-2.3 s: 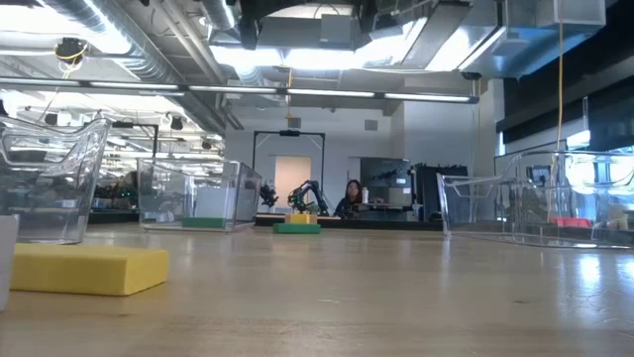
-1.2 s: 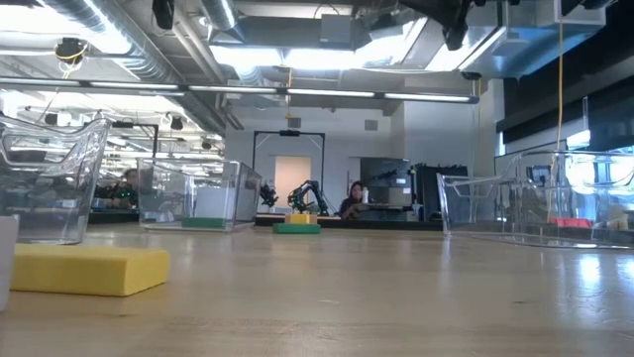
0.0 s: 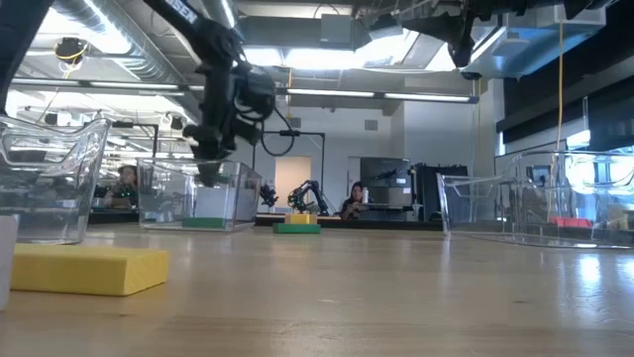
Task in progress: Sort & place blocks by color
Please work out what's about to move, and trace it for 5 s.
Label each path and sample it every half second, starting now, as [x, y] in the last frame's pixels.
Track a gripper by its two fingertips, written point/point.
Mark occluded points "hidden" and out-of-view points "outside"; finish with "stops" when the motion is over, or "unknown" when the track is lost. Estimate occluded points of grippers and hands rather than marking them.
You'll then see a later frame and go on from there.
small green block: [209, 178] [213, 198] [210, 212] hidden hidden hidden hidden hidden hidden hidden hidden
robot's left gripper: [210, 183]/[208, 184] [214, 203]/[212, 204] [212, 207]/[209, 208] [210, 204]/[205, 206] [241, 137]/[244, 136] [271, 23]/[274, 6] outside stops
robot's right gripper: outside/[401, 25] outside/[401, 30] outside/[401, 30] outside/[401, 30] outside/[401, 29] outside/[400, 29] outside/[399, 18] outside/[398, 17] outside/[398, 17] outside/[446, 15] outside

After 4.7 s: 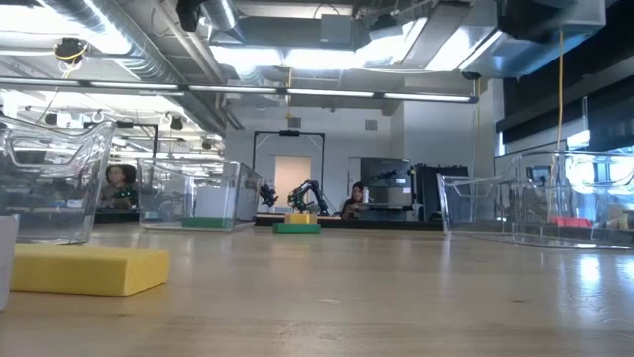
yellow block: hidden hidden hidden hidden [626, 121] [436, 42] [374, 15] [357, 7] [344, 2] [336, 3] [329, 4]
robot's right gripper: outside/[526, 40] outside outside outside outside [422, 35]/[418, 65] outside/[349, 25] outside/[335, 4] outside/[335, 5] outside/[336, 3] outside/[349, 31]

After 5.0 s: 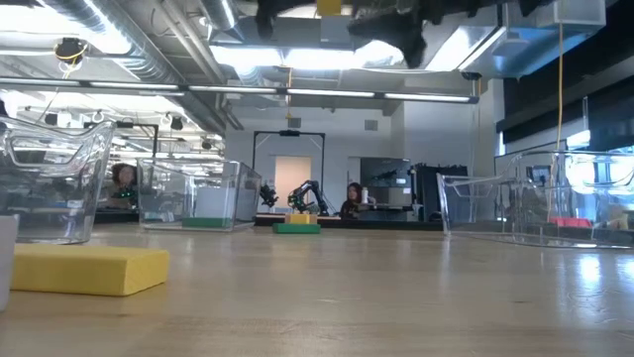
robot's left gripper: outside outside outside outside outside outside outside outside outside [66, 34]/outside outside
robot's right gripper: outside/[349, 31] outside/[400, 32] outside/[401, 23] stops

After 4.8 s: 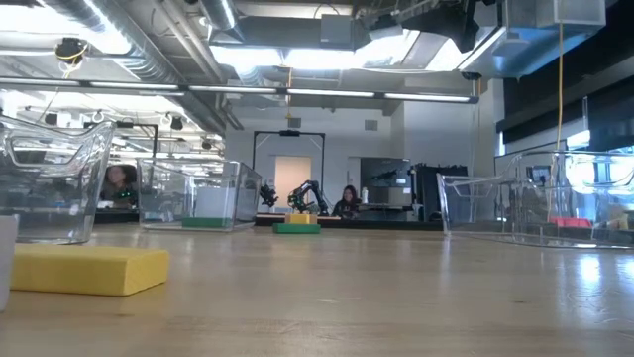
long flat yellow block: [85, 269] [85, 269] [85, 269] [85, 269] [85, 269] [85, 269] [86, 267] [89, 263] [173, 173] [248, 48] [235, 5]
robot's left gripper: outside outside outside [249, 71]/[209, 18] [199, 195]/[136, 183] [174, 245]/[104, 253] [174, 273]/[107, 292] [160, 274]/[129, 283] [242, 181]/[231, 177] [317, 23]/[322, 12] outside
robot's right gripper: outside/[401, 26] outside/[402, 23] outside/[403, 33] [403, 1]/[407, 43] [405, 10]/[411, 51] [401, 21]/[408, 61] [401, 24]/[408, 63] [401, 24]/[408, 63] [401, 24]/[408, 62] [402, 27]/[409, 65] [403, 29]/[410, 67]

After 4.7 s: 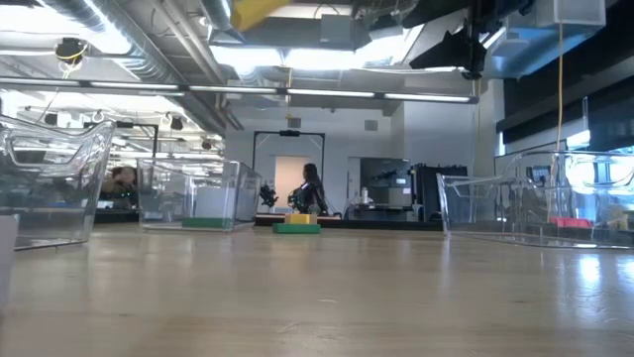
long flat yellow block: [262, 4] [218, 6] [174, 9] [144, 17] [138, 14] [121, 3] [55, 1] hidden hidden hidden hidden
robot's left gripper: outside outside outside [177, 11]/outside [173, 8]/outside [166, 2]/outside [35, 15]/outside outside outside outside outside
robot's right gripper: [403, 28]/[410, 66] [403, 29]/[410, 67] [403, 27]/[411, 67] [402, 26]/[411, 68] [399, 34]/[412, 71] [399, 42]/[409, 76] [399, 42]/[410, 78] [398, 43]/[411, 79] stops

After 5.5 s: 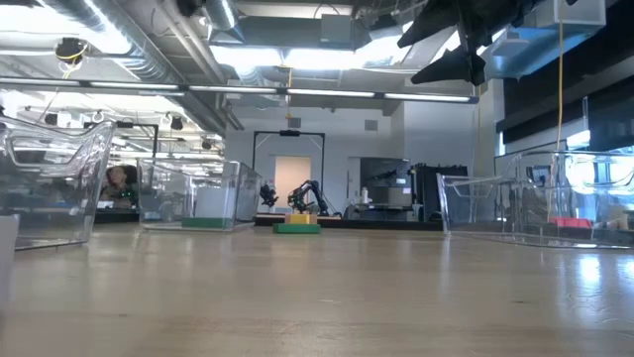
clear plastic bin with white label: [199, 195] [199, 195] [199, 195] [202, 194] [206, 193] [197, 193] [185, 195] stops
robot's left gripper: outside [263, 0]/outside [268, 26]/[273, 0] [294, 135]/[311, 129] [301, 202]/[321, 202] [292, 201]/[314, 203] [269, 184]/[289, 188] [298, 186]/[320, 183] [292, 205]/[315, 204] [291, 220]/[313, 220] [293, 223]/[310, 223]
robot's right gripper: [398, 47]/[411, 82] [398, 46]/[411, 81] [396, 43]/[408, 78] [387, 23]/[399, 62] [387, 26]/[400, 63] stops

